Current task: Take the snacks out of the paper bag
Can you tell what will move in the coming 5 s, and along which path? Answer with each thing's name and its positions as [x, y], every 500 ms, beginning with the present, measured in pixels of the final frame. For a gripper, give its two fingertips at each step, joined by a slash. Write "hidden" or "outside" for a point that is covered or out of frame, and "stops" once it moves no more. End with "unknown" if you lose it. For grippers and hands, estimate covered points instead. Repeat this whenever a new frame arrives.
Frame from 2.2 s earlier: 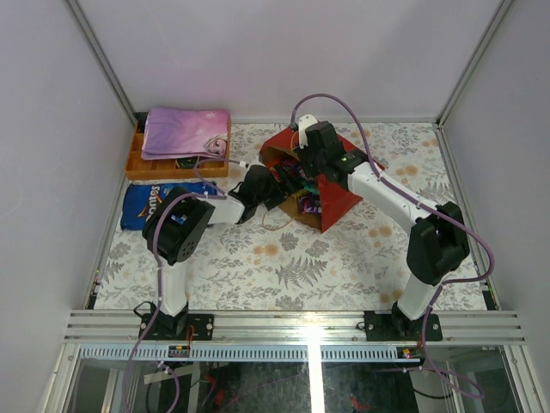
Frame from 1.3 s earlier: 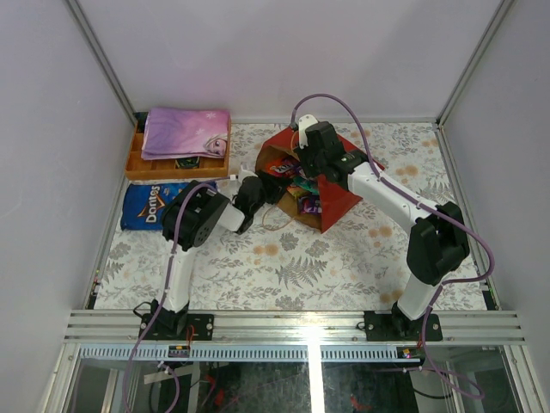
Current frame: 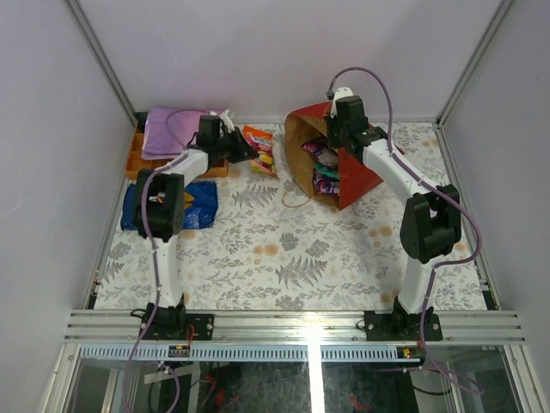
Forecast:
orange Fox's candy packet: [260, 151] [259, 151] [257, 150] [256, 146] [249, 140] stops
teal Fox's candy packet: [327, 170] [326, 171] [324, 171] [323, 171] [321, 170] [321, 172] [323, 174] [316, 173] [299, 167] [257, 196] [255, 209]
purple candy packet: [321, 153] [320, 153] [319, 152] [318, 151] [315, 151] [317, 153] [320, 157] hidden [312, 158] stops
purple candy packet: [328, 184] [327, 185] [325, 185] [323, 185] [321, 184] [322, 185] [323, 187] [321, 188] [317, 188] stops
robot's left gripper: [258, 154]/[258, 154] [224, 143]/[247, 135] [257, 151]/[275, 148] [247, 157]/[265, 153] [230, 155]/[248, 149] [284, 156]/[306, 151] [308, 179]/[323, 173] [320, 171]/[320, 171] [298, 162]/[298, 162] [254, 184]/[254, 184] [260, 192]/[260, 192]
robot's right gripper: [332, 137]/[332, 137] [327, 144]/[327, 144] [326, 140]/[326, 140] [325, 141]/[325, 141] [323, 140]/[323, 140] [323, 141]/[323, 141] [323, 144]/[323, 144] [322, 145]/[322, 145] [321, 138]/[321, 138] stops

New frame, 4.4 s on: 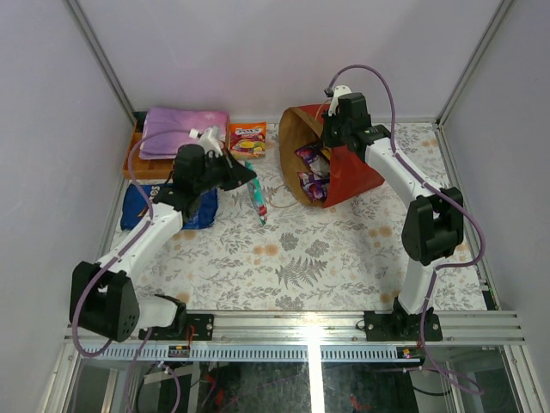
teal Fox's candy packet: [256, 194] [257, 208] [243, 209] [232, 191] [247, 196] [246, 189] [246, 188] [245, 187] [244, 185] stops
purple candy packet: [313, 160] [312, 160] [309, 158] [307, 158] [307, 158] [307, 158] [307, 158] [309, 161] [313, 165] [316, 168] [317, 171]
robot's left gripper: [259, 174]/[259, 174] [261, 191]/[261, 191] [245, 185]/[245, 185] [241, 168]/[241, 168] [264, 184]/[264, 184] [239, 166]/[265, 169] [238, 196]/[266, 194] [235, 205]/[261, 201] [244, 166]/[271, 161] [294, 174]/[315, 165] [306, 182]/[319, 170]

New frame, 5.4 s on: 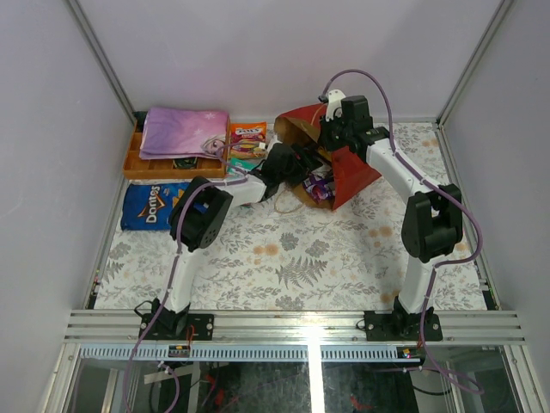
purple candy packet: [318, 174] [320, 171] [318, 170] [309, 178] [258, 218] [230, 227] [236, 226] stops
robot's left gripper: [309, 174]/[320, 163] [312, 169]/[322, 160] [324, 159]/[324, 159] [312, 171]/[312, 171] [252, 226]/[252, 226] [226, 238]/[226, 238] [234, 230]/[235, 229] [195, 221]/[220, 207] [216, 231]/[242, 224] [235, 228]/[257, 226] [218, 227]/[246, 228]

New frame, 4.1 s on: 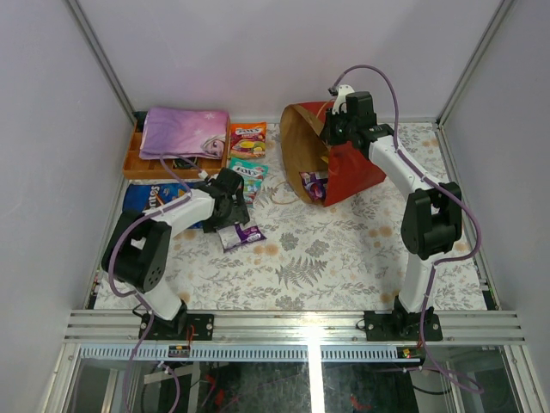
red paper bag: [329, 155] [329, 155] [329, 155] [329, 155] [329, 156] [329, 157] [329, 157] [329, 157] [331, 158] [346, 161] [361, 162]
purple candy packet: [317, 185] [317, 185] [317, 185] [317, 185] [318, 187] [320, 189] [320, 189] [321, 189] [325, 185] [336, 180] [327, 170]
robot's left gripper: [219, 231]/[244, 224] [237, 229]/[261, 229] [206, 226]/[234, 228] [236, 208]/[266, 210] [297, 185]/[320, 182] [313, 179]/[331, 172] [302, 187]/[316, 179] [305, 191]/[315, 186] [311, 192]/[315, 190] [333, 177]/[333, 177] [342, 189]/[342, 189]
robot's right gripper: [320, 136]/[320, 136] [321, 136]/[321, 136] [321, 136]/[321, 136] [321, 136]/[321, 136] [321, 139]/[321, 139] [321, 140]/[321, 140] [321, 140]/[321, 140] [321, 140]/[321, 140] [320, 143]/[320, 143] [339, 148]/[339, 148] [364, 150]/[364, 150]

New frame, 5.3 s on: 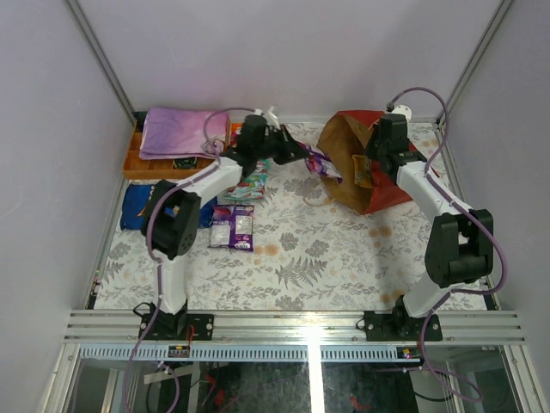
purple candy packet: [321, 163] [280, 173] [278, 176] [287, 165] hidden hidden [280, 142] stops
robot's left gripper: [310, 154]/[310, 154] [268, 168]/[268, 168] [268, 177]/[268, 177] [283, 161]/[283, 161] [282, 146]/[282, 146] [275, 138]/[275, 138] [281, 146]/[280, 121] [279, 133]/[296, 118] [291, 127]/[292, 127] [279, 160]/[279, 160] [284, 130]/[284, 130]
robot's right gripper: [372, 147]/[372, 147] [370, 146]/[370, 146] [368, 145]/[368, 145] [367, 145]/[367, 145] [365, 146]/[365, 146] [362, 147]/[362, 147] [359, 146]/[359, 146] [358, 147]/[358, 147] [355, 144]/[355, 144] stops

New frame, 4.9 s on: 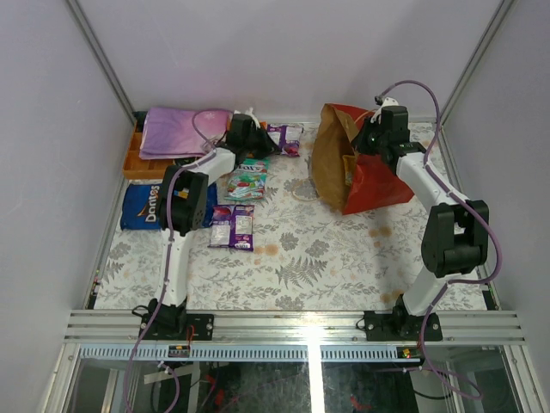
red paper bag: [363, 160] [362, 160] [360, 161] [360, 157] [362, 155] [377, 149] [391, 143] [406, 138] stops
robot's left gripper: [280, 149]/[280, 149] [283, 156]/[283, 156] [281, 154]/[282, 153] [295, 146]/[296, 145] [297, 167]/[298, 166] [289, 141]/[293, 140] [275, 137]/[290, 136] [269, 139]/[282, 140] [264, 146]/[268, 146] [274, 133]/[279, 133] [286, 129]/[294, 130]
robot's right gripper: [352, 143]/[352, 143] [351, 143]/[351, 143] [350, 142]/[350, 142] [353, 137]/[353, 137] [362, 140]/[362, 140] [377, 139]/[377, 139] [391, 105]/[419, 114] [305, 99]/[314, 97] [292, 135]/[294, 135] [298, 147]/[299, 147] [304, 152]/[308, 152]

